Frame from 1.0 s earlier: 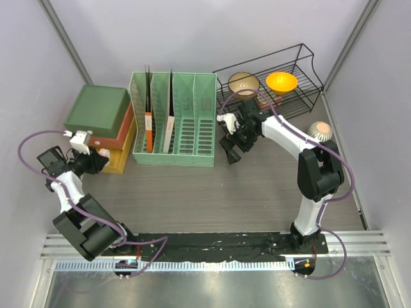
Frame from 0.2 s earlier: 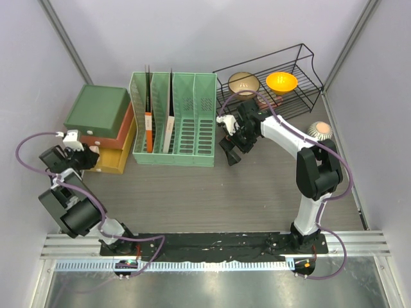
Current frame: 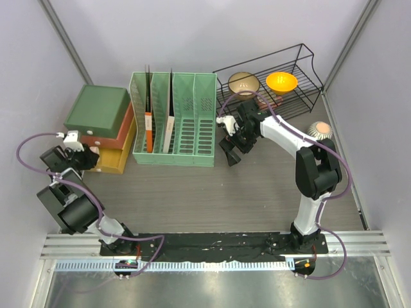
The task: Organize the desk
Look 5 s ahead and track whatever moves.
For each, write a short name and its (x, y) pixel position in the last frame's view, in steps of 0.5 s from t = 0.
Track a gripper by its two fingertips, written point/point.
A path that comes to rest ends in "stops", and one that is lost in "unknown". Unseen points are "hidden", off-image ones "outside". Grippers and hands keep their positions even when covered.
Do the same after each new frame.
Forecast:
small pink eraser: (94, 152) (97, 155) (100, 158) (100, 158) (100, 158) (100, 158) (102, 153) hidden hidden hidden hidden
yellow drawer: (106, 150) (106, 150) (106, 150) (106, 150) (106, 150) (106, 150) (107, 144) (109, 138) (110, 135) stops
robot's left gripper: (93, 155)/(97, 155) (89, 154)/(100, 153) (83, 151)/(96, 151) (88, 168)/(100, 169) (91, 173)/(102, 173) (95, 172)/(106, 172) (95, 163)/(106, 163) (104, 156)/(115, 158) (107, 153)/(120, 155) (105, 151)/(123, 153) (105, 151)/(124, 153)
robot's right gripper: (230, 165)/(241, 152) (230, 165)/(241, 153) (230, 166)/(241, 153) (230, 167)/(240, 154) (230, 168)/(241, 156) (230, 169)/(241, 157) (231, 171)/(241, 159) stops

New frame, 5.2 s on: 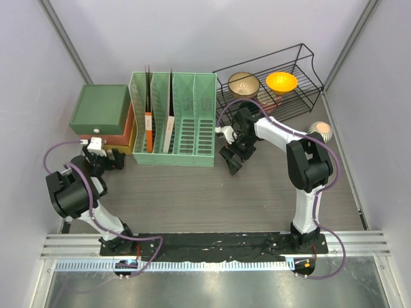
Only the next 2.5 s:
robot's left gripper: (105, 151)/(124, 153) (105, 152)/(124, 154) (86, 152)/(108, 153) (86, 131)/(111, 133) (108, 113)/(132, 117) (104, 111)/(128, 113)
robot's right gripper: (232, 174)/(242, 162) (232, 175)/(242, 163) (236, 156)/(250, 142) (250, 125)/(273, 115) (275, 101)/(305, 99) (275, 103)/(304, 101)

